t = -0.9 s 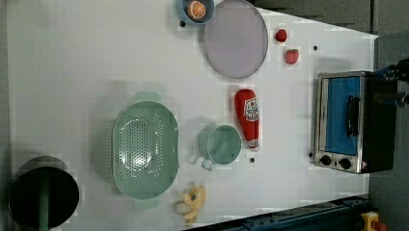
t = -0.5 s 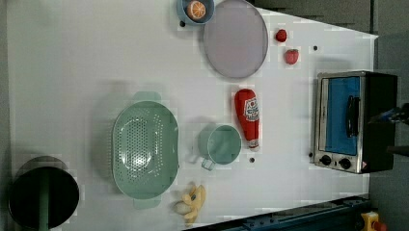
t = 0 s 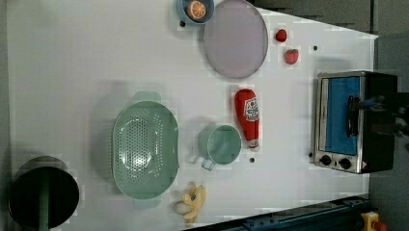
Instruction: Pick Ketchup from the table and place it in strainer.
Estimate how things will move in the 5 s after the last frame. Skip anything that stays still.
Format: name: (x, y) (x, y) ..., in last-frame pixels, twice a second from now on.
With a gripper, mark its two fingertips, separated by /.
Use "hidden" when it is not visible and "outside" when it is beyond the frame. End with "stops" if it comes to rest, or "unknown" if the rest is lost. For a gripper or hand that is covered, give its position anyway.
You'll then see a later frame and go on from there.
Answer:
red ketchup bottle: (248, 117) (248, 117) (248, 117) (248, 117) (248, 117) (255, 116) (272, 117) (251, 120) (213, 132) (165, 151) (156, 149)
black robot gripper: (353, 106)/(372, 128) (298, 115)/(324, 122) (264, 118)/(293, 119) (248, 119)/(275, 119) (236, 122)/(257, 120) (244, 121)/(262, 120) (260, 122)/(279, 121) (235, 127)/(257, 128) (196, 139)/(220, 140) (162, 147)/(187, 148) (191, 125)/(219, 131)

